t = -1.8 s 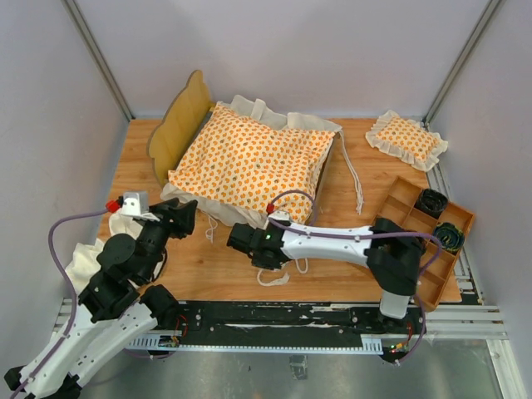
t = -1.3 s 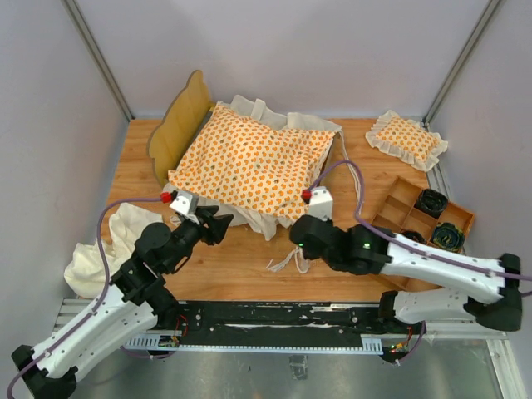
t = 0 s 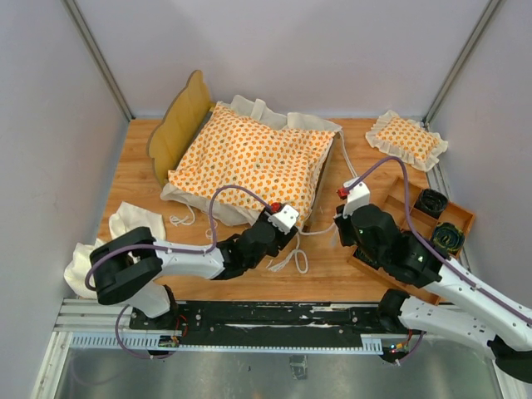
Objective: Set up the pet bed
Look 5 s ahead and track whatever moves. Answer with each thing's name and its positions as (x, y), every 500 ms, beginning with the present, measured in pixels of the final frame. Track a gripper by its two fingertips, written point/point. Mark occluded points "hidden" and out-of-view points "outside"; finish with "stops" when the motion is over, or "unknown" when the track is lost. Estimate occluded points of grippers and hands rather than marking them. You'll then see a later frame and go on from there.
orange patterned mattress with ruffle and ties: (252, 164) (252, 163) (252, 160) (251, 156) (251, 155) stops
robot's left gripper: (277, 214)/(291, 225) (282, 208)/(282, 208) (275, 190)/(275, 190) (264, 177)/(264, 177) (262, 175)/(262, 175) (260, 174)/(260, 174) (259, 172)/(259, 172) (257, 171)/(257, 171) (256, 169)/(256, 169) (253, 169)/(253, 169) (250, 167)/(250, 167)
robot's right gripper: (337, 218)/(337, 218) (326, 224)/(326, 224) (316, 211)/(316, 211) (302, 189)/(302, 189) (292, 178)/(292, 178) (297, 183)/(297, 183) (303, 190)/(304, 190) (296, 185)/(296, 185) (307, 193)/(307, 193) (299, 179)/(299, 179) (296, 184)/(296, 184)

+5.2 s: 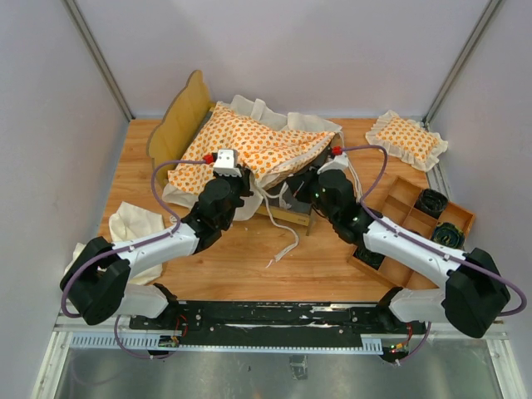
robot's right gripper: (288, 178)/(288, 178) (308, 198)/(308, 198) (306, 173)/(306, 173) (293, 183)/(294, 183) (295, 178)/(296, 178) (283, 190)/(283, 190) (293, 190)/(293, 190) (310, 194)/(310, 194) (299, 183)/(299, 183) (290, 188)/(290, 188) (283, 183)/(283, 182)

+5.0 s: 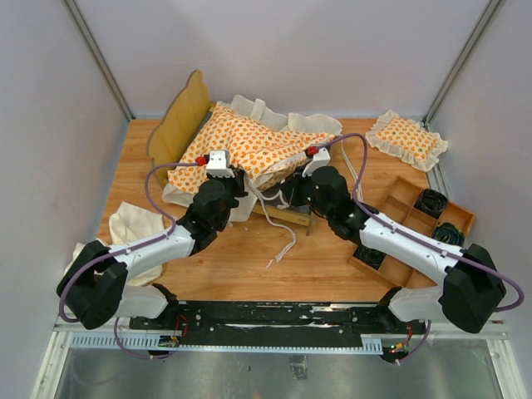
robot's right gripper: (281, 185)/(281, 185) (276, 176)/(277, 175) (268, 188)/(268, 188) (271, 195)/(271, 195) (258, 233)/(261, 233) (278, 238)/(284, 234) (290, 230)/(296, 227) (283, 231)/(289, 227) (283, 230)/(288, 227) (281, 235)/(282, 235) (289, 234)/(296, 229)

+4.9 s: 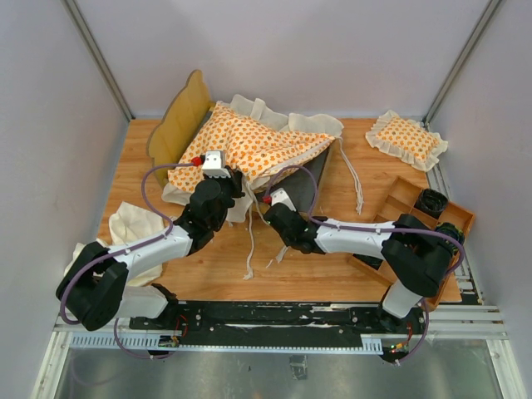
robot's right gripper: (289, 232)/(296, 228) (285, 237)/(289, 235) (281, 226)/(281, 226) (283, 186)/(284, 186) (280, 183)/(280, 183) (279, 192)/(280, 192) (291, 188)/(291, 188) (287, 192)/(287, 192) (291, 180)/(291, 180) (288, 193)/(288, 193) (272, 184)/(272, 184)

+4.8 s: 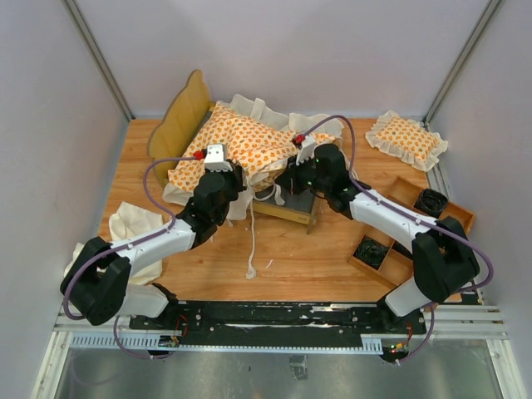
robot's right gripper: (276, 181)/(276, 181) (278, 193)/(278, 193) (291, 192)/(291, 191) (278, 195)/(278, 195) (271, 187)/(271, 187) (279, 196)/(280, 196) (279, 202)/(279, 202) (276, 183)/(276, 183) (261, 185)/(261, 185) (280, 183)/(280, 183) (280, 184)/(280, 184)

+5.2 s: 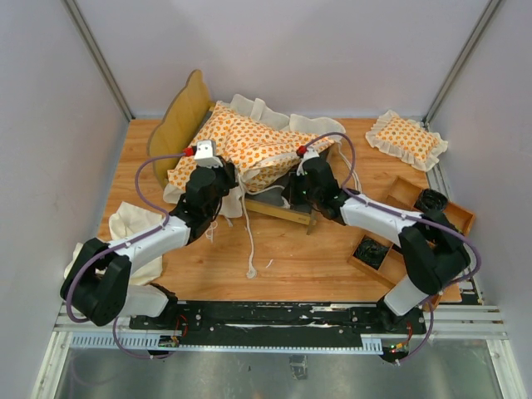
robot's right gripper: (283, 193)/(283, 193) (282, 189)/(282, 189) (282, 187)/(282, 187) (287, 194)/(287, 194) (292, 194)/(293, 194) (318, 190)/(327, 188) (299, 199)/(306, 192) (301, 208)/(305, 198) (304, 207)/(306, 199) (305, 203)/(306, 202) (291, 199)/(296, 192)

